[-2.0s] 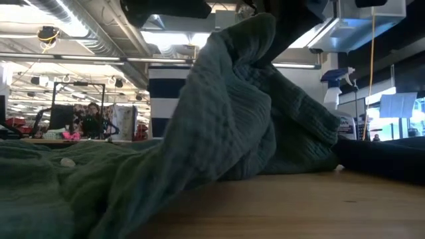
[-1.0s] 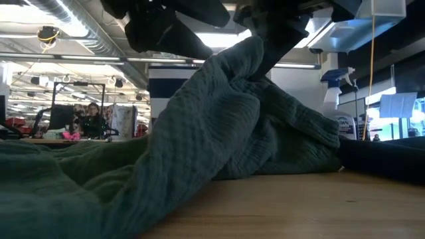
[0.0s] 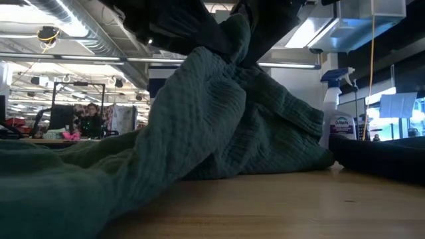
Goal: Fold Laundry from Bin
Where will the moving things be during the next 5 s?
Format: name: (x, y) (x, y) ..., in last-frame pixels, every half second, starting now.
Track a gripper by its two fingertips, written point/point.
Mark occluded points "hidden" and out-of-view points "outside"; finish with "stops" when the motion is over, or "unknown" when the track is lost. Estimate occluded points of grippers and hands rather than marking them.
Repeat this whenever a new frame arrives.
green button-up shirt: (168, 147) (167, 146) (166, 145) (164, 128) (167, 114) (167, 112) (159, 108) (150, 103) (151, 103) (157, 104) (165, 107)
robot's left gripper: (215, 56)/(230, 49) (220, 51)/(225, 49) (220, 48)/(220, 48) (208, 18)/(208, 18) outside outside outside outside outside outside outside
robot's right gripper: (245, 68)/(245, 68) (241, 69)/(241, 69) (264, 78)/(259, 78) (290, 56)/(278, 55) (274, 73)/(264, 71) (309, 125)/(301, 119) (314, 150)/(303, 142) (316, 160)/(303, 151) (308, 164)/(292, 150) (300, 154)/(299, 154) (303, 119)/(303, 119)

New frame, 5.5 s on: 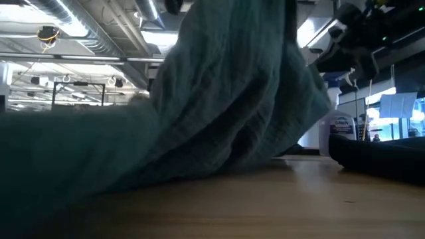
green button-up shirt: (174, 110) (147, 92) (120, 87) (103, 110) (100, 127) (99, 128) (94, 135) (101, 143) (101, 143) (100, 145) (99, 147)
robot's left gripper: outside outside outside outside (40, 48)/(40, 48) outside outside outside outside (16, 106)/(11, 108) (30, 118)/(26, 121)
robot's right gripper: (308, 71)/(308, 71) (302, 51)/(302, 51) (247, 53)/(247, 53) (218, 67)/(218, 67) (210, 61)/(210, 61) (188, 73)/(188, 73) (175, 98)/(175, 98) (175, 101)/(175, 101) (174, 99)/(174, 99) (169, 75)/(169, 70) (181, 81)/(180, 78)

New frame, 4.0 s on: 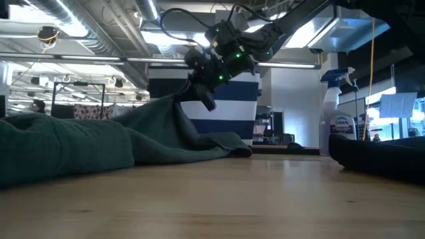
green button-up shirt: (101, 143) (100, 145) (99, 147) (98, 149) (98, 149) (98, 149) (98, 149) (98, 149) (98, 150) (97, 154) (101, 152)
robot's left gripper: outside (16, 106)/(11, 108) (30, 118)/(26, 121) (38, 145)/(35, 151) (6, 115)/(6, 124) (4, 94)/(6, 103) (74, 91)/(75, 94) (74, 94)/(70, 92) (5, 131)/outside outside outside
robot's right gripper: (174, 99)/(174, 99) (169, 75)/(169, 70) (181, 81)/(180, 78) (167, 90)/(163, 89) (169, 93)/(164, 92) (179, 105)/(174, 102) (186, 121)/(182, 118) (175, 126)/(175, 123) (170, 142)/(171, 137) (178, 150)/(178, 144) (190, 146)/(190, 137)

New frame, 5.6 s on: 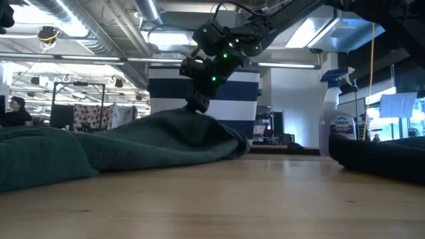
robot's left gripper: outside outside outside (86, 87)/(73, 84) (137, 97)/(133, 98) (160, 102)/(160, 101) (165, 115)/(167, 113) (173, 134)/(177, 130) (175, 147)/(180, 143) (174, 136)/(174, 136) (148, 120)/(148, 120)
robot's right gripper: (185, 111)/(188, 105) (188, 109)/(190, 104) (202, 110)/(201, 105) (230, 117)/(228, 114) (234, 102)/(233, 102) (247, 104)/(246, 104) (227, 106)/(227, 107) (220, 105)/(221, 105) (220, 106)/(222, 106) (229, 116)/(231, 115) (235, 123)/(238, 120)

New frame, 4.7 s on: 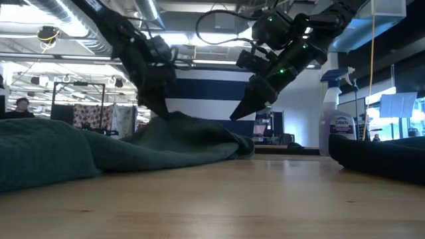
green button-up shirt: (106, 149) (98, 150) (96, 150) (96, 150) (96, 150) (95, 150) (98, 147) (107, 143) (114, 142) (120, 147) (121, 146)
robot's left gripper: (168, 119)/(168, 119) (145, 121)/(145, 121) (145, 121)/(145, 121) (145, 121)/(145, 121) (146, 121)/(146, 121) (143, 122)/(143, 122) (140, 123)/(140, 123) (140, 123)/(141, 123) (141, 106)/(143, 106) (142, 100)/(144, 100) (165, 91)/(165, 89)
robot's right gripper: (232, 119)/(234, 117) (235, 129)/(238, 126) (225, 141)/(231, 137) (220, 142)/(227, 142) (217, 147)/(224, 146) (217, 147)/(217, 147) (216, 123)/(216, 123) (228, 93)/(228, 93) (238, 101)/(238, 101) (251, 109)/(251, 109) (251, 111)/(251, 111)

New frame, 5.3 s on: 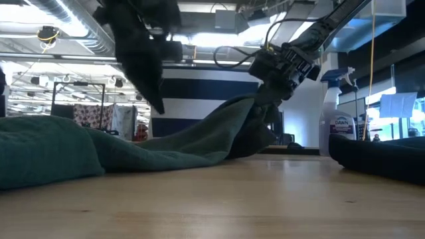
green button-up shirt: (122, 146) (129, 147) (131, 149) (133, 149) (132, 150) (131, 152) (130, 153) (129, 154) stops
robot's left gripper: (163, 114)/(162, 113) (136, 156)/(133, 157) (111, 168)/(106, 168) (110, 165)/(104, 165) (110, 165)/(105, 165) (111, 165)/(105, 164) (160, 119)/(156, 115) (132, 151)/(122, 149) (83, 173)/(63, 170) (124, 145)/(114, 142) (142, 82)/(134, 74)
robot's right gripper: (256, 104)/(256, 104) (273, 111)/(273, 112) (278, 119)/(278, 119) (311, 132)/(309, 134) (314, 136)/(306, 140) (273, 112)/(266, 116) (280, 135)/(275, 137) (268, 147)/(267, 147) (270, 159)/(270, 159) (268, 147)/(268, 147) (263, 125)/(263, 125)

